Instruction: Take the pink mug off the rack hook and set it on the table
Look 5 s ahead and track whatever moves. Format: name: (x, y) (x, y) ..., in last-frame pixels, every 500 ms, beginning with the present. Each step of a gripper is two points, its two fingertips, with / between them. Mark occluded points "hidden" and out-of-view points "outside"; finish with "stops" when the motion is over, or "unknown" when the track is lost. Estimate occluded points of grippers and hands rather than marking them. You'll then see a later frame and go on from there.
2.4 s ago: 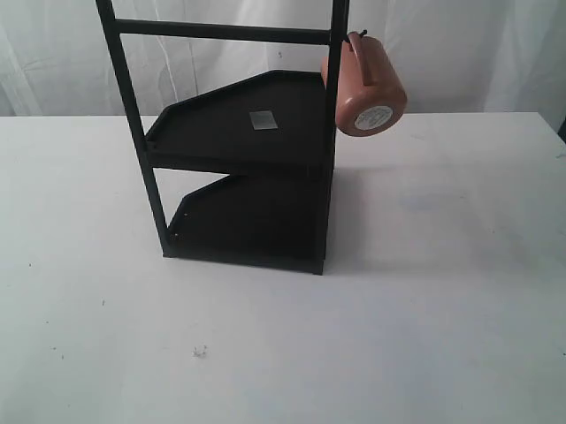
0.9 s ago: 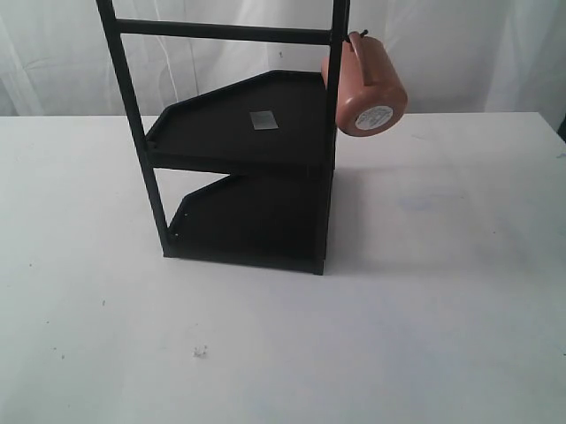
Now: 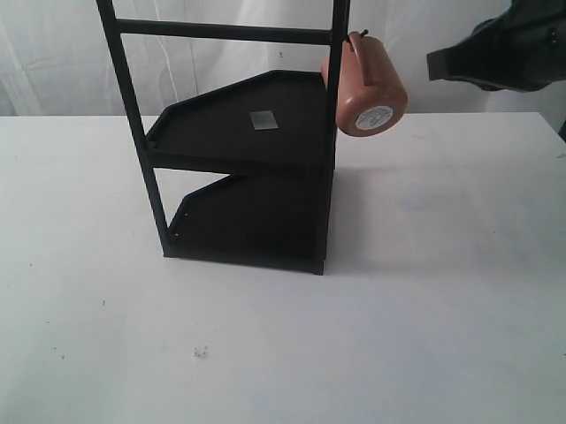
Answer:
robot's right gripper: (441, 66)/(441, 66) (397, 49)/(425, 40) (355, 71)/(382, 61) (342, 51)/(370, 43) (333, 69)/(360, 63) (348, 64)/(348, 64) (361, 68)/(361, 68) (418, 9)/(418, 9) (363, 63)/(393, 36) (343, 76)/(374, 57) (344, 69)/(370, 57)

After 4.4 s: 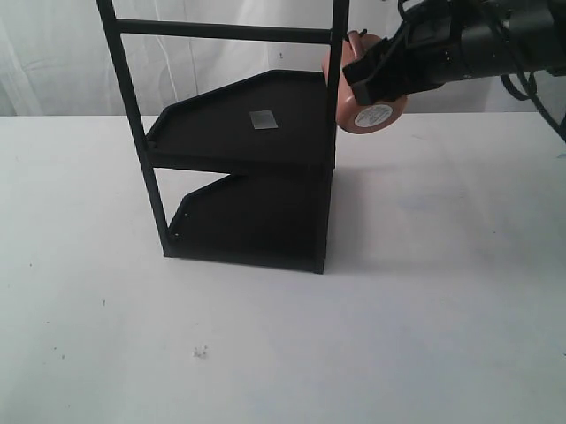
pink mug: (365, 83) (363, 82) (365, 81) (369, 72) (392, 71) (432, 78) (485, 103) (481, 128) (407, 147) (402, 172) (402, 199)
robot's right gripper: (344, 77)/(374, 57) (342, 70)/(372, 57) (348, 69)/(357, 65) (348, 61)/(356, 57) (364, 55)/(373, 49) (407, 57)/(417, 53) (516, 61)/(531, 58) (490, 82)/(503, 81) (406, 149)/(416, 146) (397, 176)/(406, 172) (399, 204)/(408, 201)

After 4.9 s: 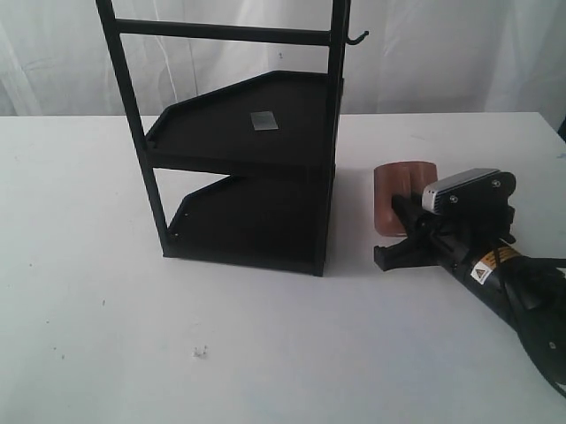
pink mug: (405, 199) (386, 204) (382, 208) (385, 212) stops
robot's right gripper: (402, 202)/(411, 199) (382, 205)/(391, 201) (373, 215)/(383, 210) (367, 230)/(388, 219) (365, 236)/(393, 224) (377, 227)/(408, 219) (511, 215)/(514, 214) outside outside stops

